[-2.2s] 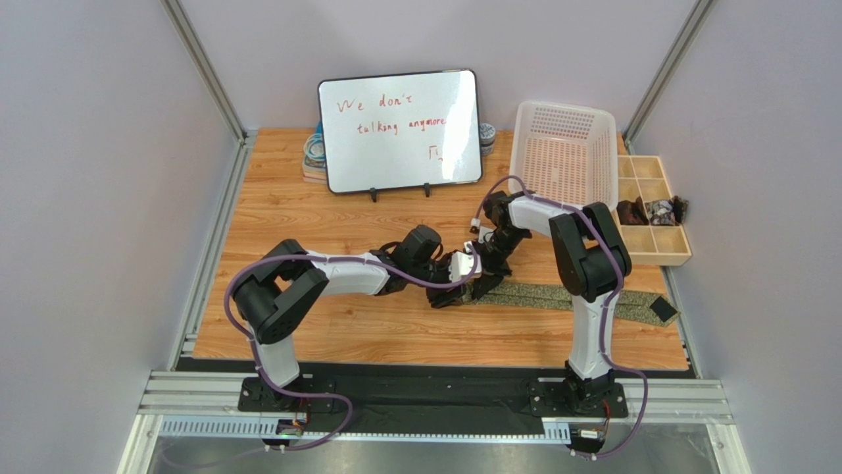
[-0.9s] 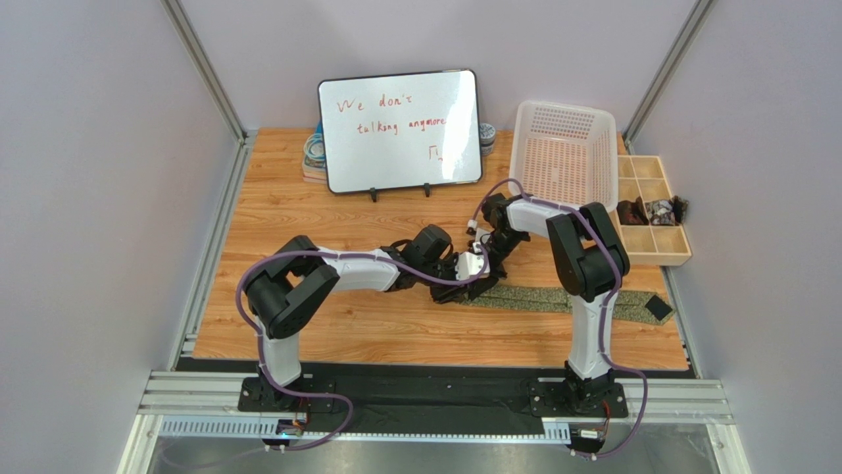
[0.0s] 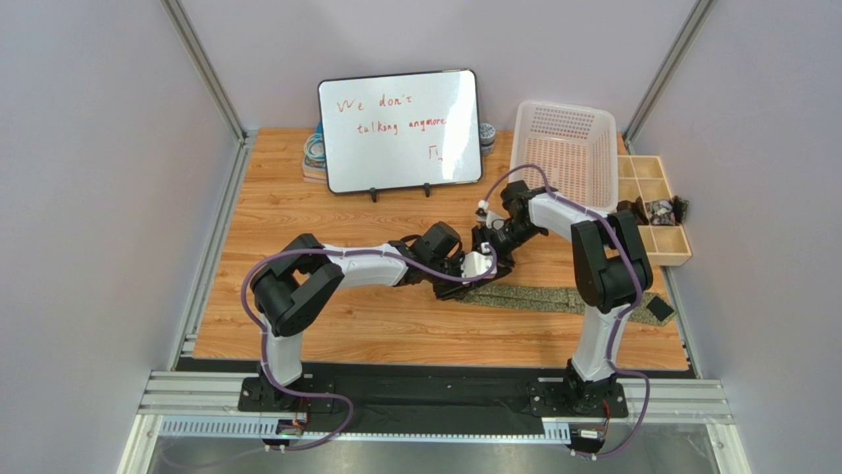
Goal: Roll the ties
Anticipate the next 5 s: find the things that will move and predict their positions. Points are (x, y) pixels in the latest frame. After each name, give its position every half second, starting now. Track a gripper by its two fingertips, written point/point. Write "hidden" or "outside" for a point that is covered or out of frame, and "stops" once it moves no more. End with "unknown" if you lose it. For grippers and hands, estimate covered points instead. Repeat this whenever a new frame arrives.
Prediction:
green patterned tie: (570, 302) (570, 302) (568, 302) (568, 302) (568, 302) (565, 297) (564, 296) (563, 296) (563, 296) (561, 292) (555, 287)
robot's left gripper: (461, 287)/(462, 299) (461, 287)/(462, 298) (443, 285)/(447, 310) (460, 271)/(463, 304) (478, 285)/(476, 312) (472, 290)/(471, 303) (470, 291)/(470, 304) (470, 291)/(469, 304) (469, 291)/(468, 304) (461, 287)/(460, 308) (448, 284)/(450, 312)
robot's right gripper: (465, 281)/(475, 285) (469, 290)/(469, 290) (481, 299)/(481, 299) (481, 300)/(481, 300) (480, 299)/(480, 299) (476, 293)/(476, 293) (475, 285)/(482, 287) (471, 288)/(481, 292) (475, 293)/(475, 293) stops

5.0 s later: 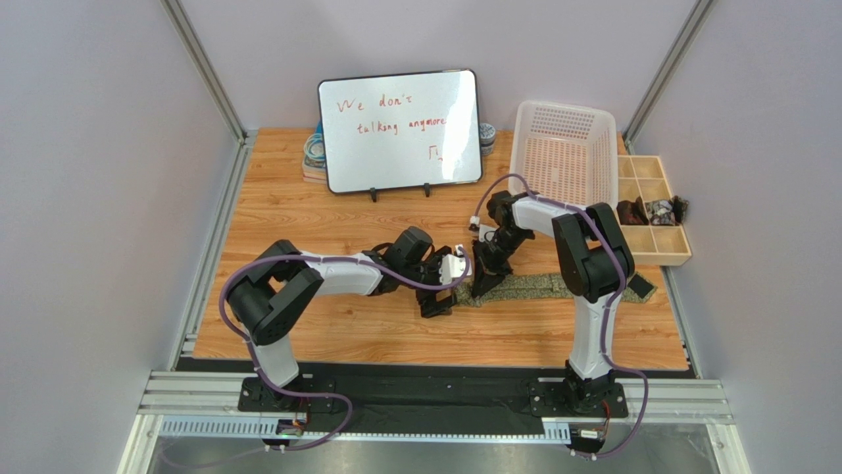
robot's left gripper: (449, 281)/(452, 313) (464, 281)/(466, 308) (463, 287)/(464, 300) (460, 282)/(461, 306) (447, 283)/(449, 305) (457, 286)/(458, 300) (465, 288)/(467, 301) (465, 290)/(467, 303) (476, 286)/(477, 298) stops
robot's right gripper: (476, 297)/(476, 297) (474, 294)/(474, 294) (472, 281)/(472, 281) (471, 286)/(471, 286) (466, 291)/(466, 291) (462, 295)/(462, 295) (465, 296)/(465, 296) (466, 295)/(466, 295) (480, 289)/(488, 291) (478, 282)/(490, 287) (481, 289)/(481, 289)

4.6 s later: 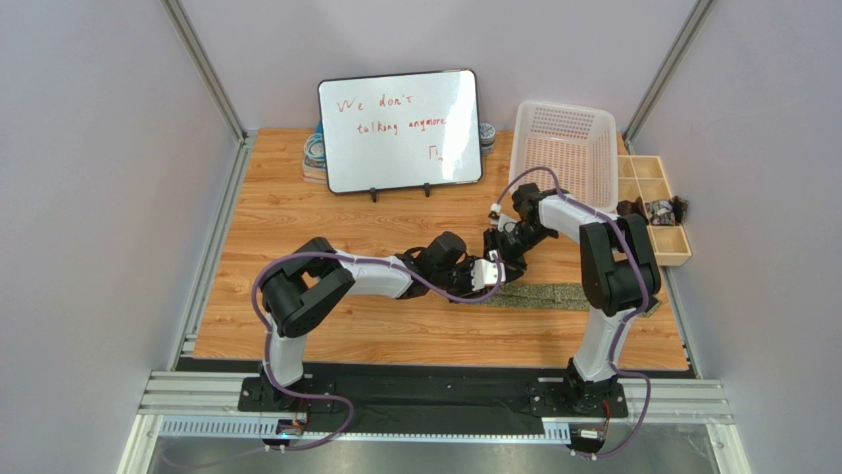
green patterned tie: (564, 296) (564, 296) (565, 296) (567, 296) (560, 296) (550, 295) (546, 294) stops
robot's left gripper: (477, 285)/(478, 298) (477, 285)/(478, 298) (476, 281)/(478, 300) (464, 282)/(468, 309) (464, 282)/(468, 312) (471, 287)/(472, 303) (467, 287)/(469, 301) (468, 288)/(469, 301) (460, 276)/(463, 304) (464, 276)/(470, 305) (472, 284)/(474, 299)
robot's right gripper: (477, 284)/(488, 288) (482, 289)/(482, 289) (487, 291)/(487, 291) (495, 298)/(495, 298) (485, 303)/(485, 303) (473, 298)/(473, 298) (482, 279)/(493, 283) (469, 287)/(476, 289) (476, 290)/(476, 290) (480, 293)/(480, 293) (474, 290)/(475, 290)

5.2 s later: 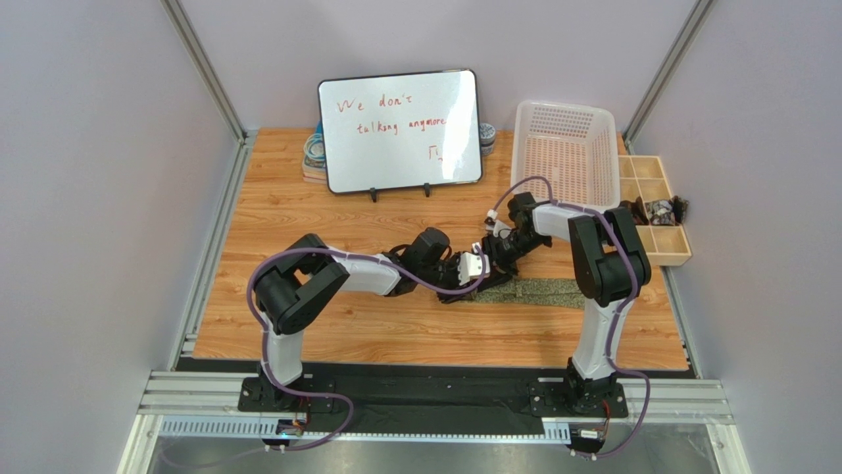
green patterned tie: (541, 292) (539, 292) (537, 288) (536, 286) (535, 283) (524, 279) (519, 287) (520, 294) (521, 294) (520, 293) (516, 282)
robot's left gripper: (469, 283)/(471, 299) (466, 283)/(467, 298) (465, 282)/(466, 297) (451, 273)/(455, 302) (464, 269)/(470, 300) (473, 283)/(474, 291) (459, 286)/(460, 296) (454, 286)/(455, 296) (454, 284)/(456, 295) (454, 284)/(455, 295) (450, 276)/(453, 305)
robot's right gripper: (474, 286)/(478, 288) (466, 283)/(476, 287) (464, 288)/(464, 288) (476, 288)/(476, 288) (479, 290)/(479, 290) (480, 286)/(482, 287) (488, 280)/(491, 281) (488, 284)/(493, 286) (465, 279)/(475, 285) (459, 285)/(459, 285) (466, 287)/(466, 287)

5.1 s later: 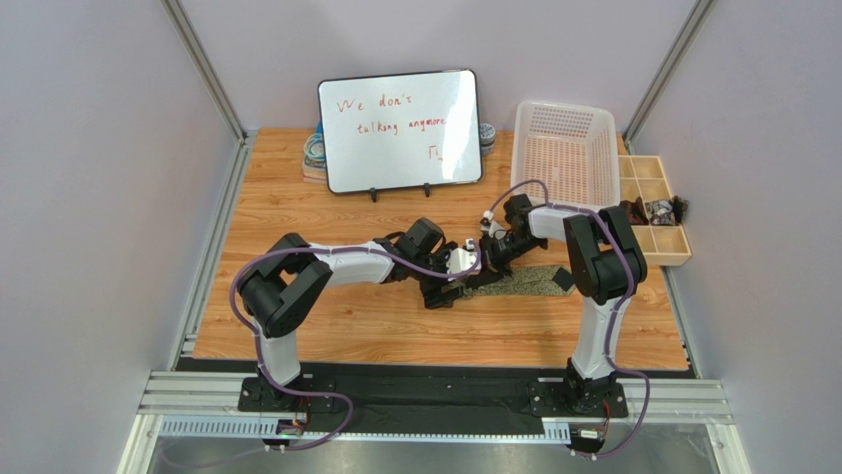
robot's left gripper: (449, 276)/(452, 306) (453, 267)/(458, 299) (462, 278)/(464, 290) (462, 276)/(464, 289) (455, 271)/(459, 284) (453, 272)/(456, 286) (451, 270)/(455, 288) (450, 265)/(456, 295) (462, 257)/(468, 285) (463, 274)/(465, 286) (462, 273)/(464, 286)
robot's right gripper: (468, 287)/(468, 287) (469, 289)/(469, 289) (470, 286)/(471, 286) (491, 278)/(493, 279) (490, 280)/(491, 281) (471, 270)/(480, 274) (460, 277)/(460, 277) (469, 281)/(469, 281) (472, 282)/(472, 282) (471, 279)/(476, 281) (461, 270)/(472, 275)

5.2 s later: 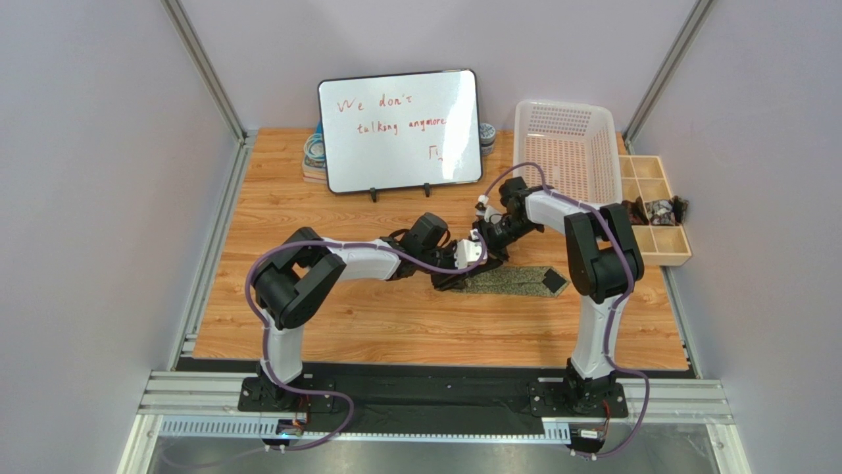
green patterned tie: (509, 280) (510, 280) (513, 284) (503, 281) (501, 280) (500, 280) (499, 280) (497, 280) stops
robot's right gripper: (463, 273)/(467, 275) (476, 276)/(476, 276) (484, 282)/(484, 282) (469, 281)/(469, 281) (469, 268)/(478, 272) (469, 276)/(469, 276) (482, 281)/(482, 281) (473, 283)/(473, 283) (472, 278)/(481, 282) (471, 271)/(481, 277) (467, 274)/(475, 278)

